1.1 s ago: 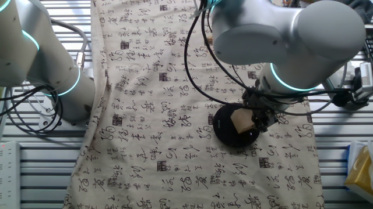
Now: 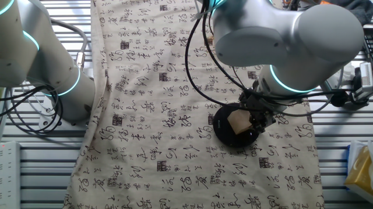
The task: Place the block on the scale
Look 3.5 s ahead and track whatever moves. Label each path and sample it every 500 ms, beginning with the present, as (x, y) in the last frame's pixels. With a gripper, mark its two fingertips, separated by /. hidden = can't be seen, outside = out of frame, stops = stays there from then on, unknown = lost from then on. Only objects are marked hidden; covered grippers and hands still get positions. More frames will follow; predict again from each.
gripper: (243, 111)/(251, 127) (243, 111)/(251, 127) (243, 111)/(251, 127) (243, 111)/(251, 127) (242, 110)/(250, 126) (242, 110)/(250, 126) (241, 109)/(251, 127) (243, 100)/(255, 123)

